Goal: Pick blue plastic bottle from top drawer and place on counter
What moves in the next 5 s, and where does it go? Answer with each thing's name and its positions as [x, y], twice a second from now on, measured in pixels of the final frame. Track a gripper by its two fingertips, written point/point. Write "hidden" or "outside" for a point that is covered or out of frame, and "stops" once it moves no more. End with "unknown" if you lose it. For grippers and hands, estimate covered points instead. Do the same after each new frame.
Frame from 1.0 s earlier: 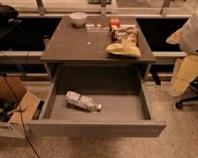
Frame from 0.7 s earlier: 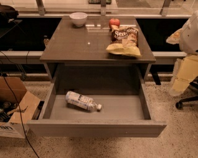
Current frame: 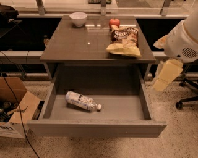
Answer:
robot gripper with yellow fingers: [154, 91]/[154, 45] [144, 94]/[147, 52] [134, 97]/[140, 59] [123, 101]/[131, 66] [109, 104]/[118, 74] [99, 107]/[109, 79] [97, 108]/[108, 80] [91, 107]/[102, 81] [86, 107]/[97, 84] [82, 109]/[94, 88] [79, 109]/[93, 90]

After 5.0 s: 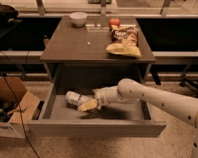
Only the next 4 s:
clear plastic bottle with blue label: [83, 101] [84, 99] [85, 98] [91, 92] [98, 86] [98, 66] [95, 49] [90, 42] [86, 40]
robot gripper with yellow fingers: [79, 109]/[93, 90] [80, 105]/[90, 91] [82, 102]/[88, 93] [88, 97]/[95, 86] [94, 92]/[101, 80] [94, 72]/[101, 59] [93, 54]/[98, 42] [88, 47]/[93, 35] [83, 44]/[88, 33]

